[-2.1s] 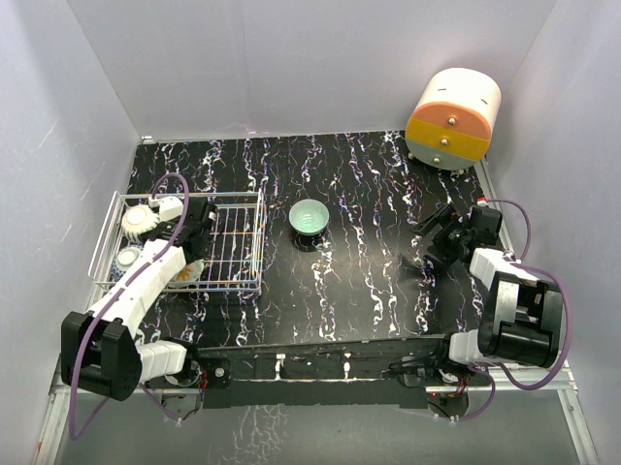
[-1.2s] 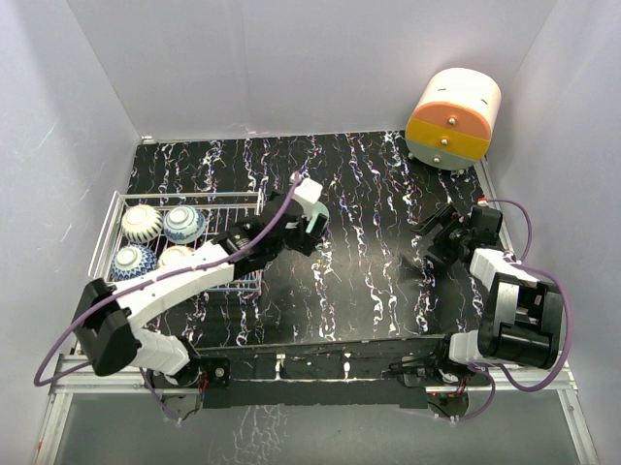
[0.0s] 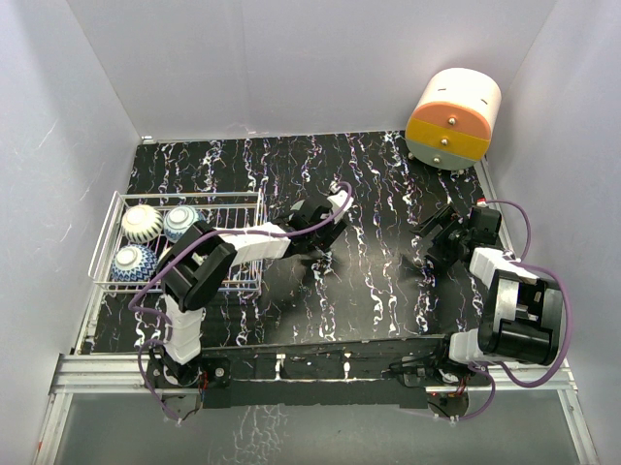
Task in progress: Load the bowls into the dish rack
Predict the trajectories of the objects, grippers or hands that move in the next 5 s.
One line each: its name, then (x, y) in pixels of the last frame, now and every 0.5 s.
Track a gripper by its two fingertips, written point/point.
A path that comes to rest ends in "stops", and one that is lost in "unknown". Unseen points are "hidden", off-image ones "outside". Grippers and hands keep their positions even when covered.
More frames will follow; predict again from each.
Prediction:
pale green bowl: (309, 217) (305, 216) hidden hidden (231, 203) (225, 230) (231, 232) (234, 231) (227, 237) (223, 238) (218, 240)
robot's left gripper: (312, 220)/(328, 235) (316, 226)/(319, 228) (328, 224)/(332, 226) (264, 174)/(267, 174) (231, 204)/(233, 202) (227, 218)/(228, 216) (229, 214)/(230, 213) (234, 215)/(234, 213) (220, 224)/(221, 219) (210, 229)/(214, 219) (196, 239)/(204, 225)

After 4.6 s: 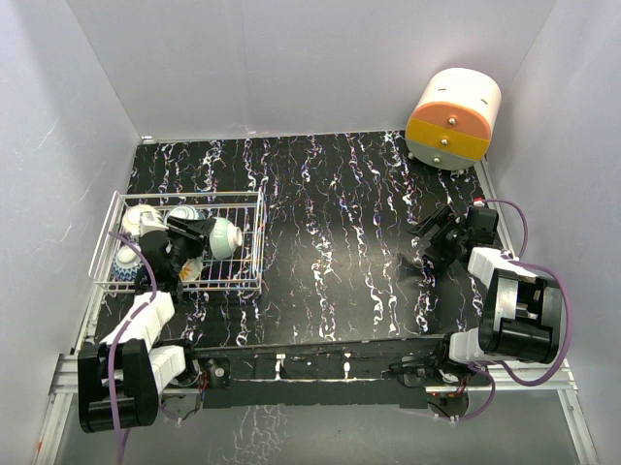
pale green bowl: (223, 238) (216, 240) (212, 242) stops
robot's left gripper: (211, 229)/(214, 219) (196, 238)/(204, 225) (187, 234)/(199, 219) (185, 234)/(198, 218) (191, 234)/(204, 218) (188, 234)/(204, 217) (197, 222)/(222, 213) (201, 227)/(230, 222) (197, 230)/(226, 226) (199, 231)/(225, 227) (199, 232)/(222, 228)

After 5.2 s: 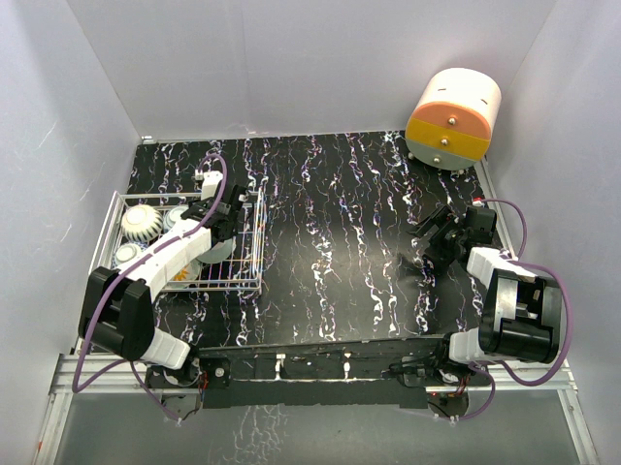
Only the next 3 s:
pale green bowl: (214, 245) (214, 245) (216, 239) (225, 243) (230, 247) stops
robot's left gripper: (200, 232)/(219, 228) (201, 231)/(218, 228) (200, 221)/(218, 217) (212, 230)/(228, 225) (212, 234)/(234, 227) (202, 225)/(237, 214) (190, 208)/(229, 198)
robot's right gripper: (409, 230)/(426, 249) (409, 230)/(426, 249) (409, 230)/(426, 249) (409, 230)/(426, 249) (409, 230)/(427, 249) (406, 229)/(427, 249) (331, 205)/(361, 208)

